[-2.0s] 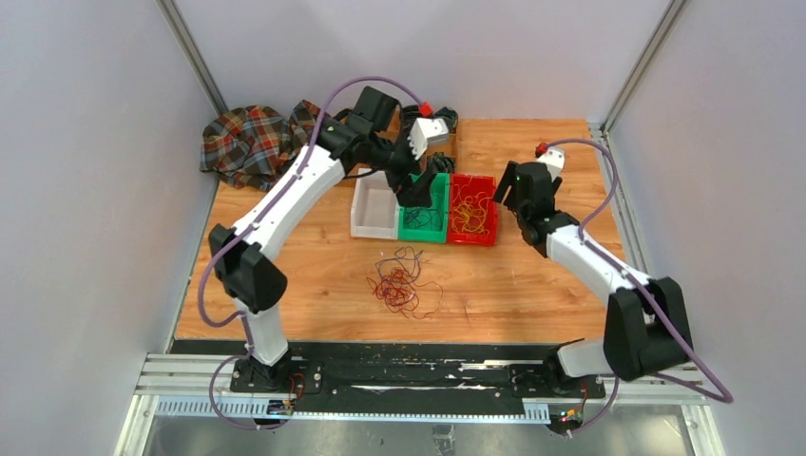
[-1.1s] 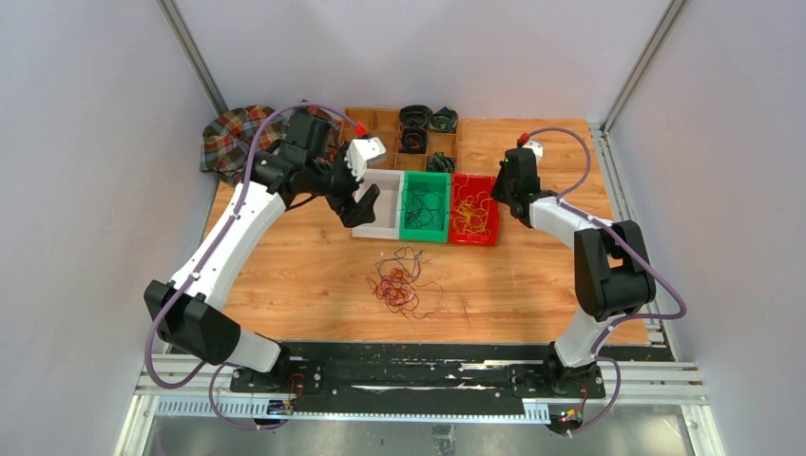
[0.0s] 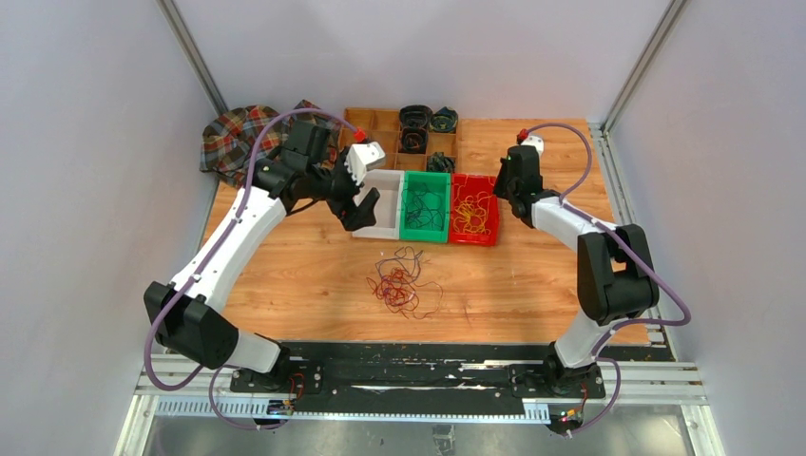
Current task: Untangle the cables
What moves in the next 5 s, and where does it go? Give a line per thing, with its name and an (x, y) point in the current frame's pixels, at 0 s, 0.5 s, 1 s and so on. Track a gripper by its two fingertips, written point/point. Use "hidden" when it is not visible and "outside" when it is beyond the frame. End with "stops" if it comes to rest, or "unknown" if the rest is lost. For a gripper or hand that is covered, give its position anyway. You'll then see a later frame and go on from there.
robot's left gripper: (359, 193)/(376, 221) (358, 192)/(374, 220) (356, 192)/(374, 219) (354, 191)/(372, 218) (353, 190)/(371, 217) (351, 189)/(369, 216) (350, 188)/(368, 215) (347, 187)/(366, 213) stops
robot's right gripper: (500, 183)/(501, 183) (498, 183)/(498, 183) (487, 192)/(489, 192) (472, 211)/(474, 212) (465, 213)/(474, 214) (493, 151)/(514, 156) (495, 170)/(504, 172) (482, 180)/(489, 180) (484, 186)/(485, 186) (483, 174)/(484, 174) (472, 185)/(473, 185)

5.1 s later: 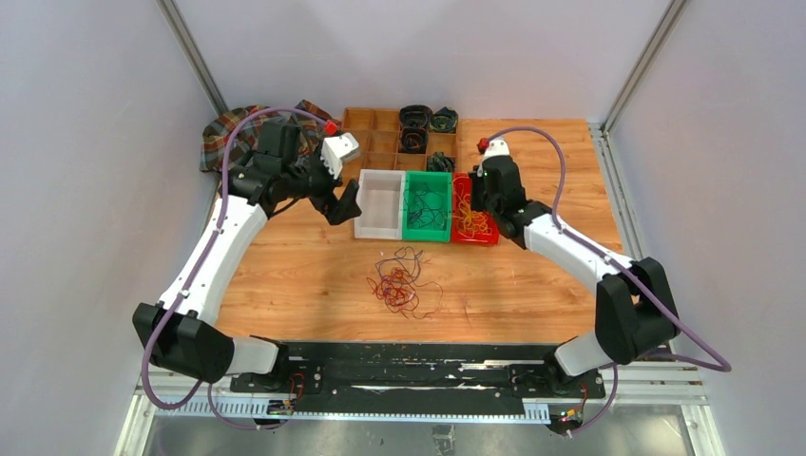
robot's right gripper: (474, 191)/(475, 191) (478, 199)/(479, 199) (470, 190)/(473, 189) (467, 176)/(479, 174) (456, 168)/(468, 163) (454, 207)/(462, 199) (462, 219)/(467, 213) (469, 202)/(470, 201) (478, 205)/(479, 204) (472, 186)/(484, 180) (471, 182)/(493, 173)

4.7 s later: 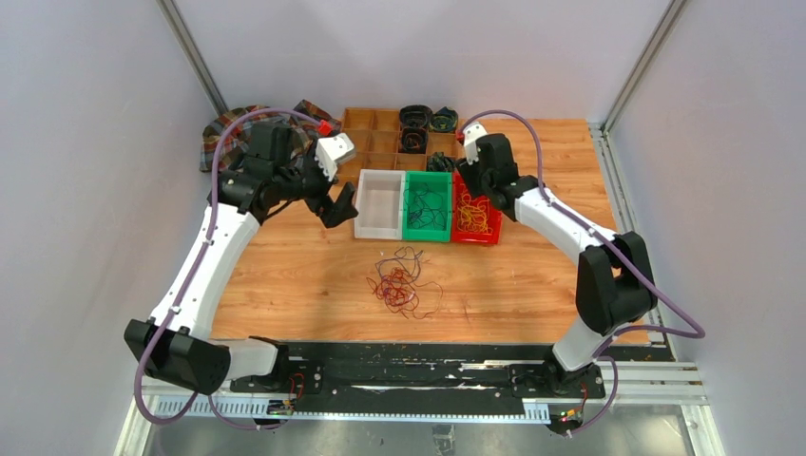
purple cable: (401, 268) (401, 268) (401, 268) (399, 270) (385, 269) (376, 267) (374, 260) (373, 244) (374, 229) (367, 211) (359, 197)
red cable: (403, 288) (403, 288) (403, 288) (403, 288) (397, 287) (392, 286) (390, 284) (387, 279) (384, 273) (371, 251) (374, 275)
red cable bundle: (397, 290) (397, 290) (397, 290) (397, 290) (390, 290) (385, 290) (383, 288) (380, 284) (379, 278) (391, 255) (410, 279)
robot's left gripper: (338, 182)/(358, 212) (338, 191)/(358, 220) (341, 212)/(358, 240) (341, 214)/(356, 245) (349, 209)/(355, 247) (363, 220)/(362, 243) (362, 228)/(362, 228) (359, 205)/(359, 205) (358, 202)/(358, 202) (355, 169)/(355, 169) (341, 137)/(341, 138)
robot's right gripper: (474, 182)/(492, 172) (455, 207)/(476, 198) (412, 273)/(425, 266) (406, 258)/(407, 258) (372, 235)/(373, 234) (362, 246)/(362, 246) (367, 247)/(369, 241) (364, 224)/(372, 213) (376, 200)/(387, 193) (366, 216)/(377, 209) (382, 247)/(391, 242)

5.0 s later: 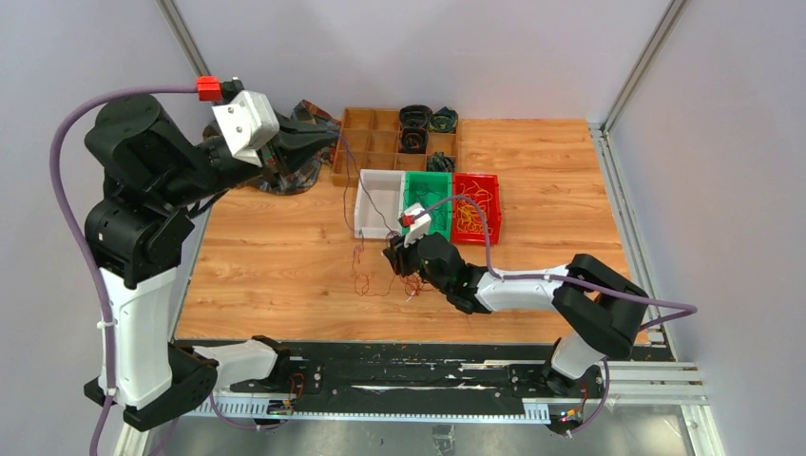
purple cable: (359, 196) (300, 138) (293, 104) (340, 158) (378, 189) (399, 190) (421, 191) (429, 203) (430, 215) stops
red cable: (374, 276) (410, 300) (393, 336) stops
robot's left gripper: (338, 132)/(338, 133) (280, 55)/(280, 55) (254, 24)/(255, 25) (314, 73)/(314, 74) (390, 114)/(390, 114) (421, 122)/(421, 122) (438, 140)/(438, 140) (433, 168)/(433, 169) (432, 185)/(434, 192) (425, 161)/(431, 194) (383, 191)/(391, 226)
robot's right gripper: (383, 250)/(393, 244) (398, 278)/(407, 272) (399, 267)/(413, 259) (402, 229)/(420, 219) (446, 209)/(463, 206) (477, 215)/(494, 215) (487, 218)/(502, 218) (491, 218)/(506, 219) (492, 221)/(506, 221) (479, 225)/(501, 224) (431, 270)/(449, 260)

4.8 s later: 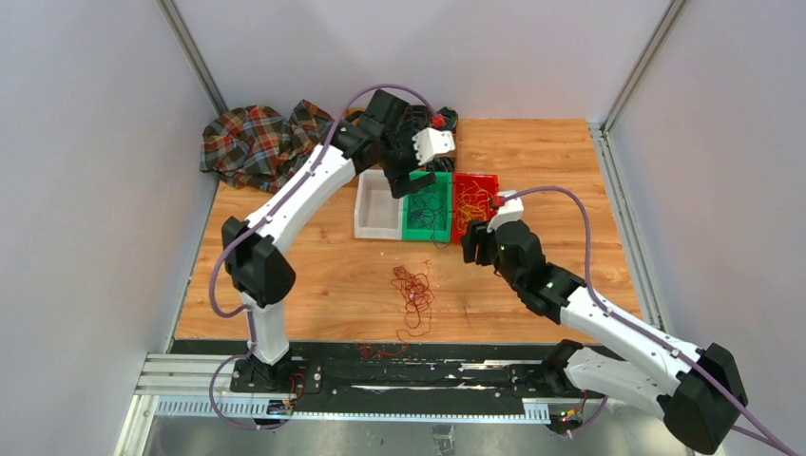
red cable: (395, 335) (395, 335) (405, 329) (393, 281) (392, 280) (394, 224) (387, 215) (392, 171) (409, 124) (432, 98) (438, 96)
robot's left gripper: (408, 156)/(417, 191) (369, 220)/(376, 255) (369, 219)/(378, 254) (372, 217)/(375, 258) (374, 201)/(377, 245) (301, 156)/(333, 175) (289, 144)/(324, 158) (284, 145)/(320, 159) (284, 151)/(320, 167) (288, 156)/(322, 171) (289, 156)/(323, 171)
robot's right gripper: (461, 237)/(483, 233) (420, 296)/(433, 286) (425, 298)/(425, 298) (401, 258)/(401, 258) (394, 250)/(395, 249) (391, 180)/(392, 180) (390, 177)/(391, 177) (397, 141)/(397, 141) (408, 107)/(408, 107) (416, 93)/(416, 93) (448, 59)/(449, 59)

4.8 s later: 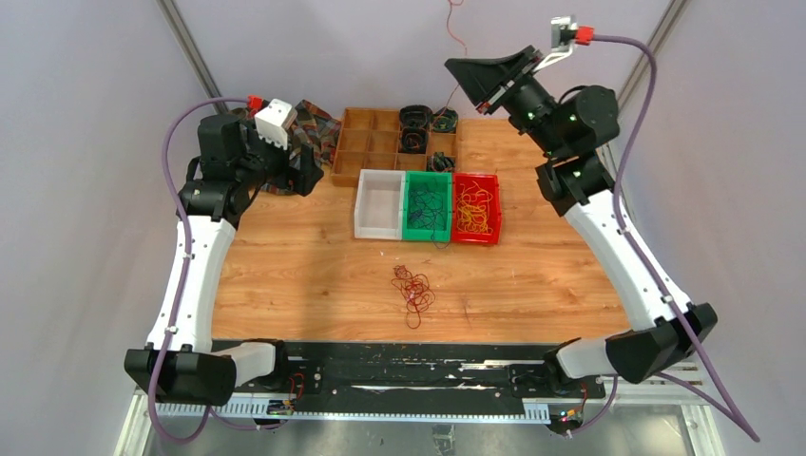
red cable: (451, 83) (407, 128) (381, 157) (382, 175) (381, 205) stops
robot's right gripper: (448, 61)/(448, 61) (391, 110)/(392, 110) (384, 133)/(384, 133) (379, 142)/(380, 141) (374, 189)/(375, 189) (382, 215)/(383, 215) (373, 212)/(386, 207) (375, 197)/(391, 191) (363, 181)/(378, 174) (367, 196)/(372, 193) (374, 198)/(386, 192)

